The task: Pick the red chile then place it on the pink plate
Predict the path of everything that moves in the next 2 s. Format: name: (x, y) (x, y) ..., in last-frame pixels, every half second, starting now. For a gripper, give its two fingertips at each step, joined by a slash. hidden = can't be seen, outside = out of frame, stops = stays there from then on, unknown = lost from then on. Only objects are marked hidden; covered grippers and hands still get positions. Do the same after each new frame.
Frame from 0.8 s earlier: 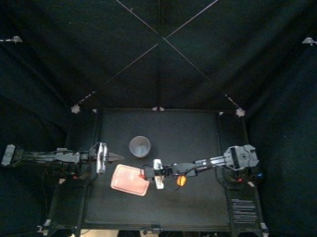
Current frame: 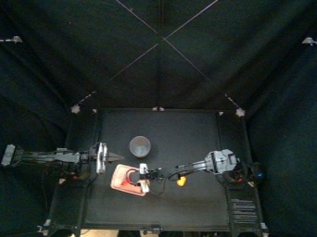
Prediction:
right gripper: (127, 174)/(128, 183) (147, 158)/(151, 166) (183, 156)/(183, 163) (196, 155)/(196, 162) (195, 154)/(195, 161)

